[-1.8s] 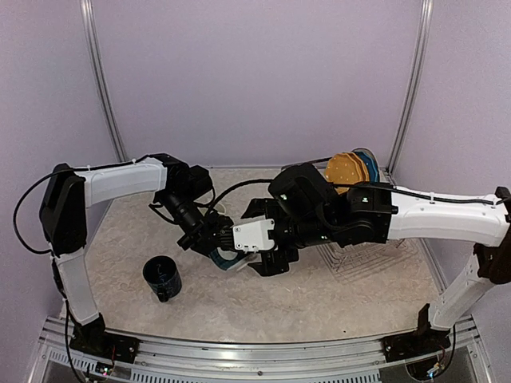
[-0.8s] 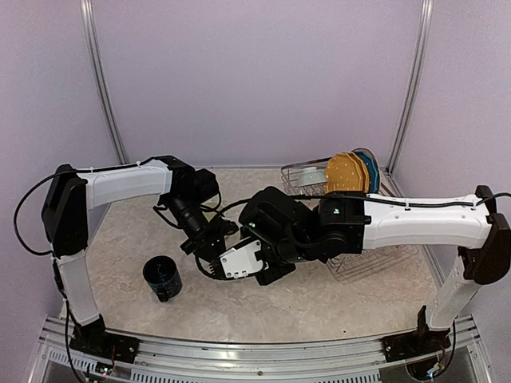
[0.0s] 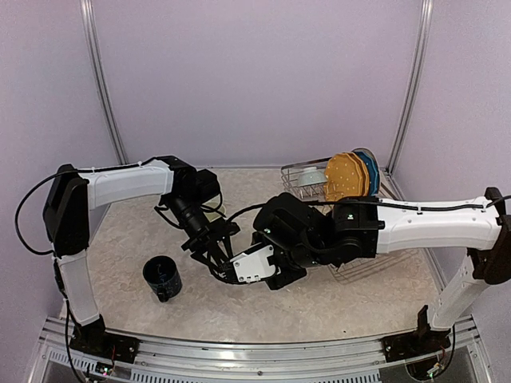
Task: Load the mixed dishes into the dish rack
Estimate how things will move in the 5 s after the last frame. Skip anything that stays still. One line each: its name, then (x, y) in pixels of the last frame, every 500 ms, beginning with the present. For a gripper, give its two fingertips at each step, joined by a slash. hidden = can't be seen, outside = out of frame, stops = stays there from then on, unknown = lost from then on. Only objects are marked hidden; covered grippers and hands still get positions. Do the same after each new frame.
teal and white bowl: (249, 260) (281, 238) (323, 207) (335, 213) (332, 211) (330, 208) (329, 206) (329, 205) (328, 203) stops
robot's left gripper: (223, 271)/(233, 265) (201, 226)/(211, 217) (203, 216)/(212, 207) stops
robot's right gripper: (264, 275)/(255, 245) (297, 247)/(295, 219) (341, 210)/(345, 186) (345, 224)/(348, 203) (341, 221)/(342, 201) (340, 219)/(340, 195) (337, 217)/(338, 188) (337, 213)/(338, 184) (338, 211)/(339, 182) (336, 200)/(339, 170) (333, 194)/(338, 164)

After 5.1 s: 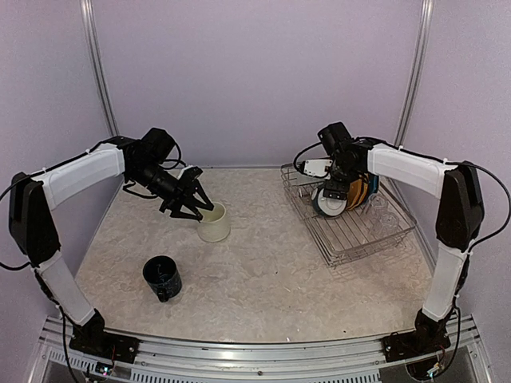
cream ribbed mug: (213, 222) (213, 222) (213, 222) (213, 222) (218, 218) (235, 200) (247, 212) (248, 215) (249, 219) (257, 218) (301, 197)
robot's left gripper: (202, 217)/(212, 208) (179, 212)/(201, 205) (184, 209)/(203, 205) (194, 219)/(204, 218) (200, 224)/(202, 224) (226, 204)/(227, 203) (241, 209)/(242, 210) (244, 211)/(245, 212) (245, 215)/(245, 216) (246, 214)/(247, 216) (242, 204)/(249, 208)
robot's right gripper: (333, 193)/(338, 163) (330, 167)/(348, 140) (318, 175)/(341, 154) (318, 182)/(341, 162) (306, 181)/(330, 163) (268, 177)/(286, 168) (258, 182)/(268, 178) (253, 187)/(255, 186) (249, 193)/(250, 191) (249, 193)/(249, 193) (286, 176)/(288, 175)

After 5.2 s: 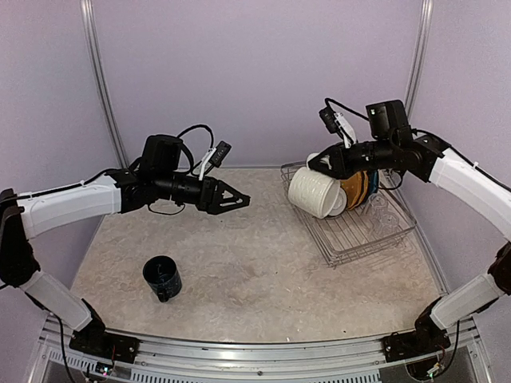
cream ribbed mug: (315, 190) (352, 204) (360, 218) (362, 225) (362, 229) (360, 233) stops
robot's left gripper: (239, 197)/(248, 202) (227, 192)/(245, 196) (223, 190)/(242, 193) (221, 190)/(241, 193) (220, 190)/(240, 193) (219, 190)/(239, 193) (219, 190)/(239, 193) (218, 191)/(239, 193) (217, 191)/(238, 193) (187, 196)/(213, 193) (136, 250)/(167, 243)
robot's right gripper: (310, 164)/(313, 162) (345, 185)/(348, 182) (345, 207)/(348, 204) (348, 214)/(351, 212) (346, 220)/(354, 211) (345, 220)/(355, 209) (344, 219)/(352, 212) (349, 216)/(359, 209) (345, 217)/(359, 209) (337, 210)/(357, 198) (323, 179)/(343, 168)

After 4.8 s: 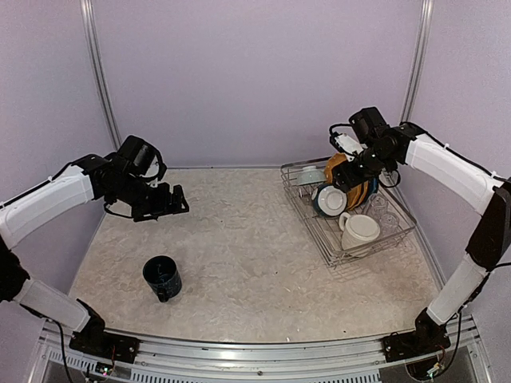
dark blue mug: (162, 278) (162, 278) (170, 269) (197, 239) (231, 190) (241, 192) (250, 194) (250, 195) (270, 189) (317, 187) (334, 202)
robot's left gripper: (158, 216)/(188, 209) (131, 266)/(156, 260) (148, 273)/(154, 271) (181, 246)/(182, 246) (223, 192)/(223, 191) (241, 201)/(241, 200) (245, 202)/(244, 201) (245, 202)/(245, 201) (244, 203)/(241, 190) (229, 200)/(233, 187) (222, 211)/(234, 200)
robot's right gripper: (334, 186)/(354, 175) (317, 179)/(336, 167) (309, 182)/(328, 170) (286, 181)/(306, 170) (255, 195)/(264, 190) (254, 189)/(256, 186) (254, 195)/(252, 192) (254, 195)/(252, 192) (268, 192)/(271, 190) (311, 180)/(333, 176) (331, 208)/(355, 198)

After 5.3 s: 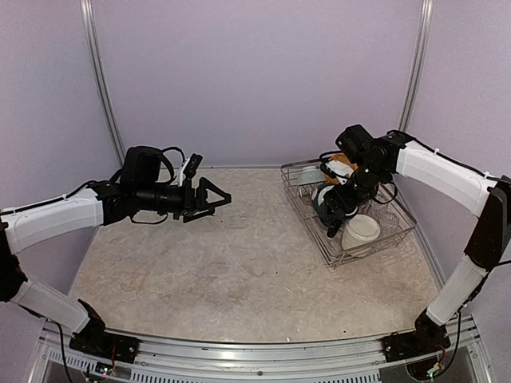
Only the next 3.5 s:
dark blue mug: (335, 209) (331, 218) (331, 222) (331, 224) stops
robot's left gripper: (214, 210)/(230, 199) (213, 210)/(230, 200) (213, 211)/(229, 201) (213, 212)/(229, 202) (213, 212)/(229, 202) (212, 212)/(228, 201) (184, 198)/(208, 189) (131, 164)/(161, 154)
robot's right gripper: (328, 214)/(351, 201) (325, 223)/(343, 207) (323, 229)/(340, 212) (324, 233)/(340, 215) (323, 232)/(339, 215) (322, 229)/(341, 210) (329, 183)/(355, 166) (352, 163)/(384, 154)

